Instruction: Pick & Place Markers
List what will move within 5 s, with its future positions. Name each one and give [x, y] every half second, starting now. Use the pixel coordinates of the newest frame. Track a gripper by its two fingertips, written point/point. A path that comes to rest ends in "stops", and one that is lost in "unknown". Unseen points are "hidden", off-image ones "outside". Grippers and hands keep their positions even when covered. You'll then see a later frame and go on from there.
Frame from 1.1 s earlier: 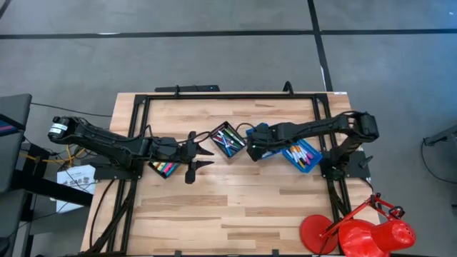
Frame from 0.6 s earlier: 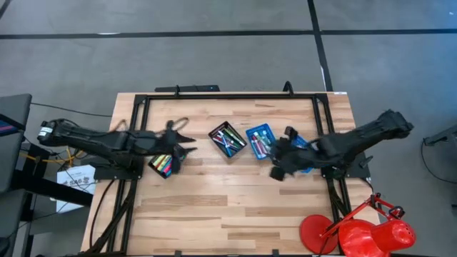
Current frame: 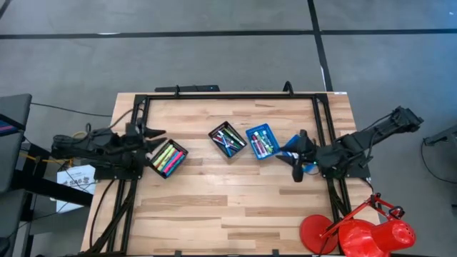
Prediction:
robot's left gripper: [167, 132]/[168, 138] [168, 133]/[169, 139] [172, 136]/[173, 141] [175, 137]/[176, 142] [178, 140]/[179, 145] stops
robot's right gripper: [276, 155]/[278, 149] [280, 154]/[280, 148] [288, 148]/[287, 142] [285, 143]/[285, 138] stops

